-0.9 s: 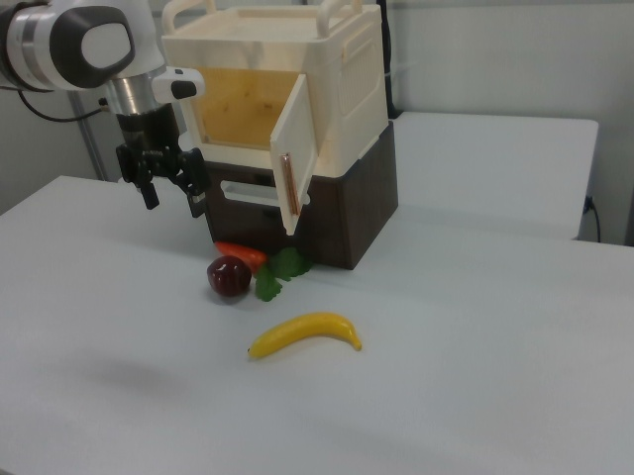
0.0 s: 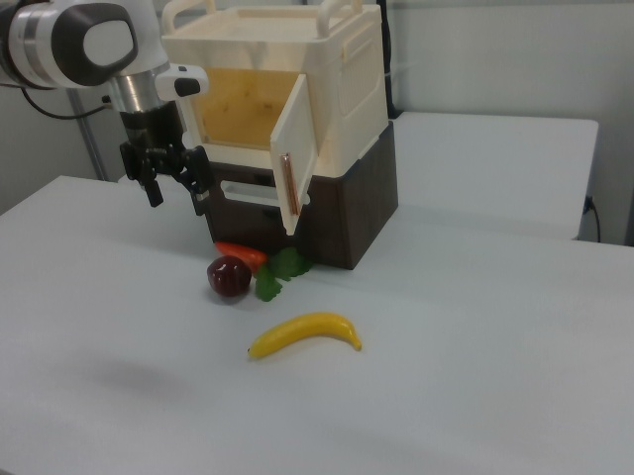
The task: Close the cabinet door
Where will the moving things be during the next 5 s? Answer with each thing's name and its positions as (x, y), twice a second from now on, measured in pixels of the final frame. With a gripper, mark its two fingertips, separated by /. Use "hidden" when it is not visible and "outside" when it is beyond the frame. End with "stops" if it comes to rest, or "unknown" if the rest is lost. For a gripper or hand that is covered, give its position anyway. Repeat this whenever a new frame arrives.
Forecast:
cream cabinet door with copper handle: (295, 150) (295, 150) (295, 150) (295, 150) (295, 150) (295, 150) (263, 146) (250, 133) (251, 114) stops
gripper: (202, 213)/(161, 206) (199, 199)/(158, 192) (188, 207)/(181, 206) (192, 162)/(192, 162) (263, 93)/(262, 93) (321, 124)/(321, 124) (291, 117)/(291, 117) (208, 111)/(208, 110) (217, 125)/(216, 125) (211, 161)/(211, 161) (205, 198)/(205, 198)

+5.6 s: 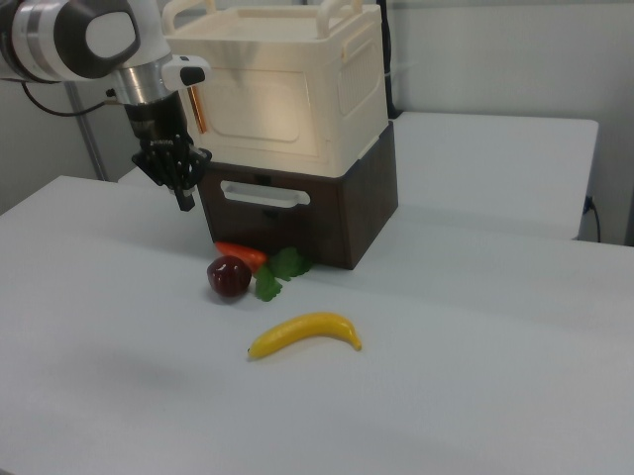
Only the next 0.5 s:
gripper: (190, 209)/(189, 209) (208, 209)/(177, 207)

